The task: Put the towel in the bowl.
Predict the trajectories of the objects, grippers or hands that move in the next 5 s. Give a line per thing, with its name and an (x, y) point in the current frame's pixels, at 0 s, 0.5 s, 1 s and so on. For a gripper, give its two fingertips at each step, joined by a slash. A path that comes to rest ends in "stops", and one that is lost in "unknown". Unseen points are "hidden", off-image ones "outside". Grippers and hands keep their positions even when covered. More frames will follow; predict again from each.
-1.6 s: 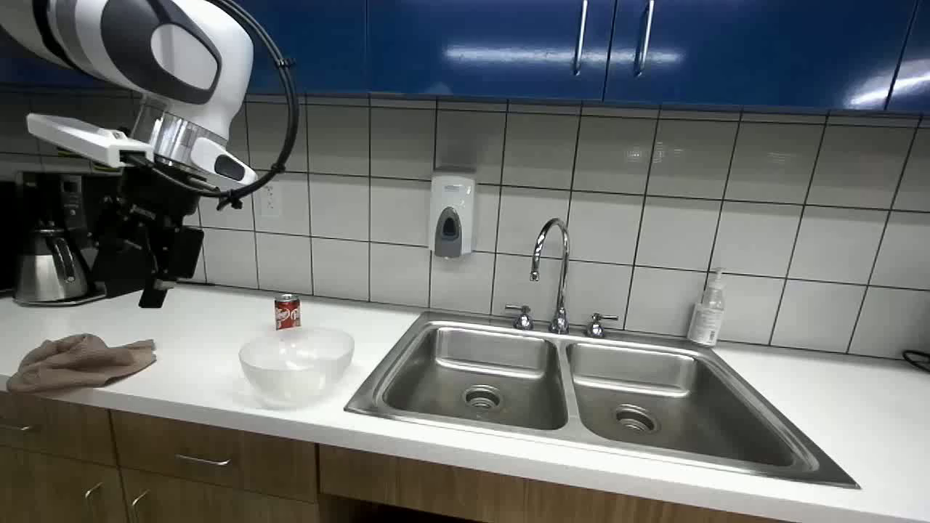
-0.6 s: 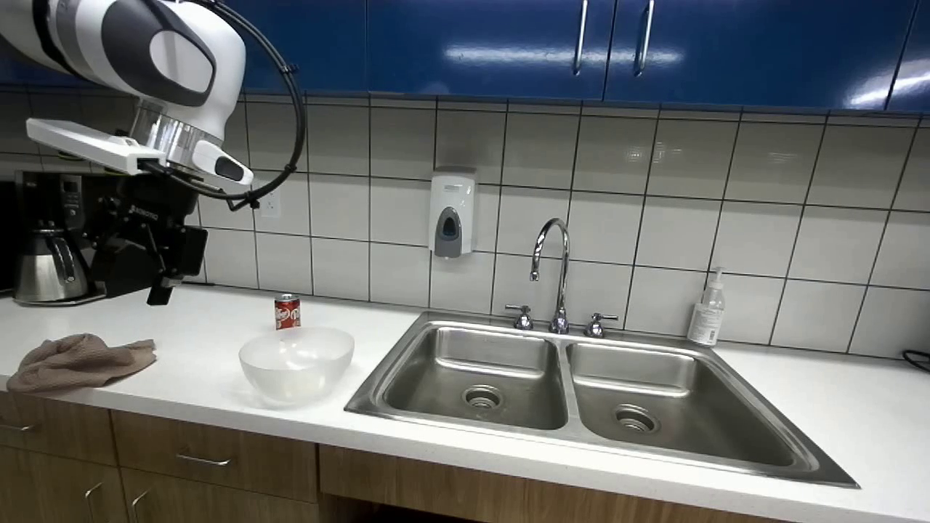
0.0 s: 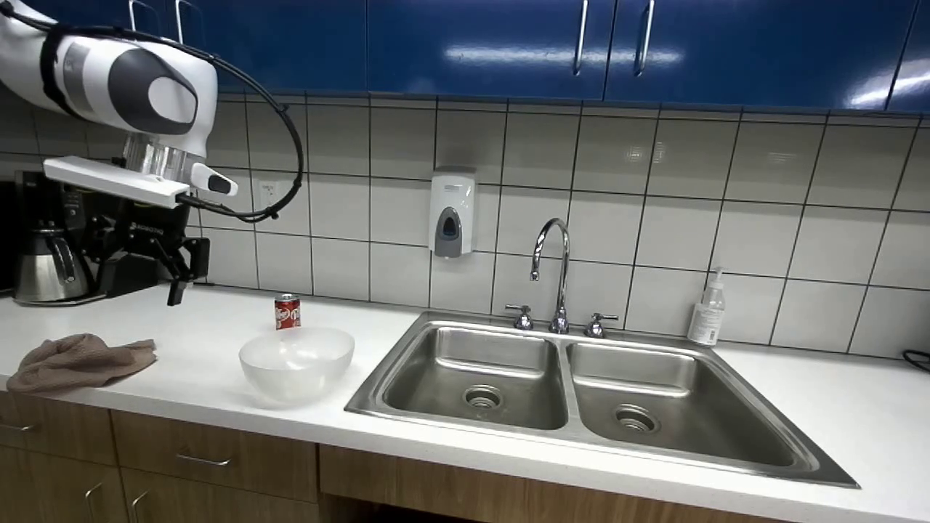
gripper: (173, 304)/(106, 291) (154, 306)/(87, 297) (137, 311)/(69, 308) (113, 322)/(44, 322) (98, 332)/(29, 335) (98, 339)/(31, 347) (107, 341)/(43, 350) (109, 342)/(46, 351) (109, 342)/(46, 351) (109, 341)/(50, 350) (92, 348)/(68, 352)

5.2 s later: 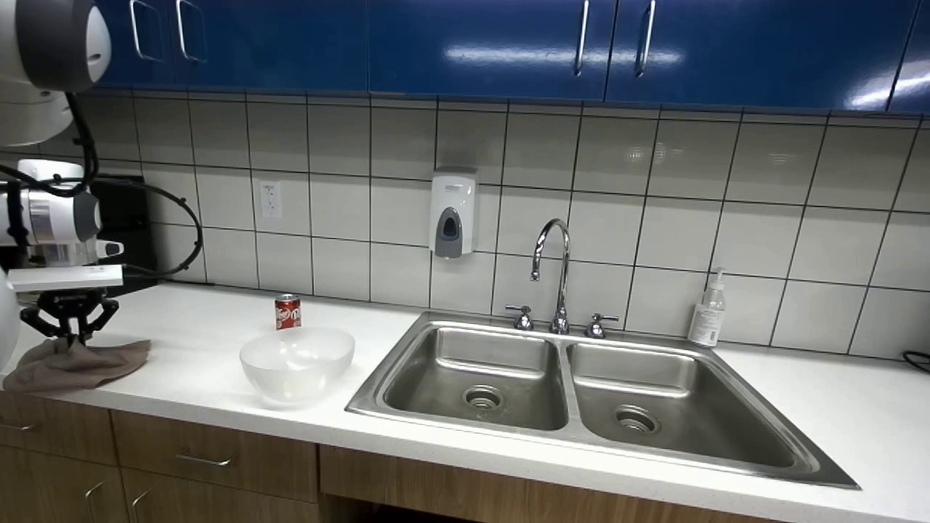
brown towel: (74, 365) (72, 364) (67, 357) (96, 336) (128, 316) (167, 308) (190, 289) (198, 269) (219, 262) (238, 263) (255, 269)
gripper: (84, 350)/(75, 352) (78, 351)/(75, 352) (73, 327)/(70, 327) (86, 296)/(84, 296) (126, 277)/(124, 277) (170, 271)/(168, 271) (190, 249)/(188, 249) (200, 226)/(199, 226) (223, 225)/(221, 225) (243, 217)/(241, 217) (253, 208)/(251, 209)

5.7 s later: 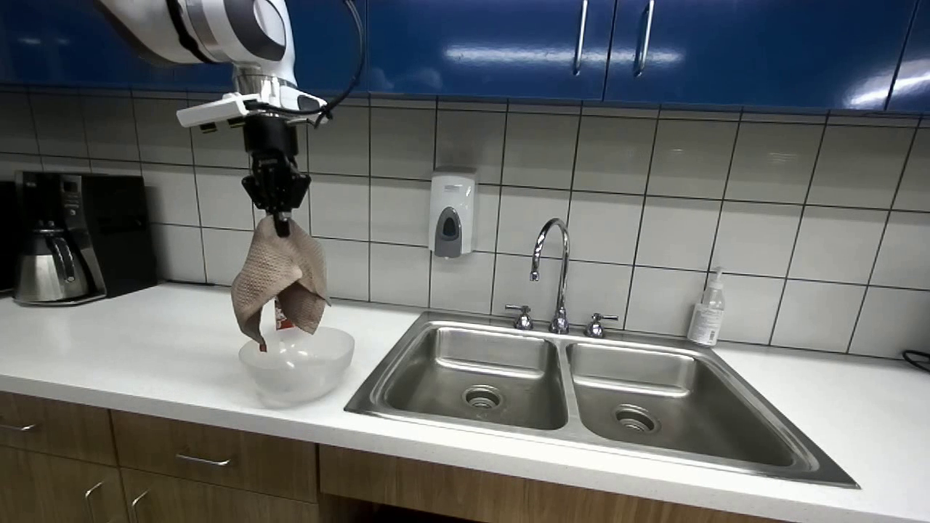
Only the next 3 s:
brown towel: (280, 278) (286, 299) (292, 320) (296, 340) (295, 354) stops
gripper: (283, 236)/(282, 236) (290, 263)/(289, 263) (297, 289)/(296, 289) (300, 302)/(294, 302) (292, 290)/(264, 289) (277, 252)/(239, 252) (237, 245)/(195, 247)

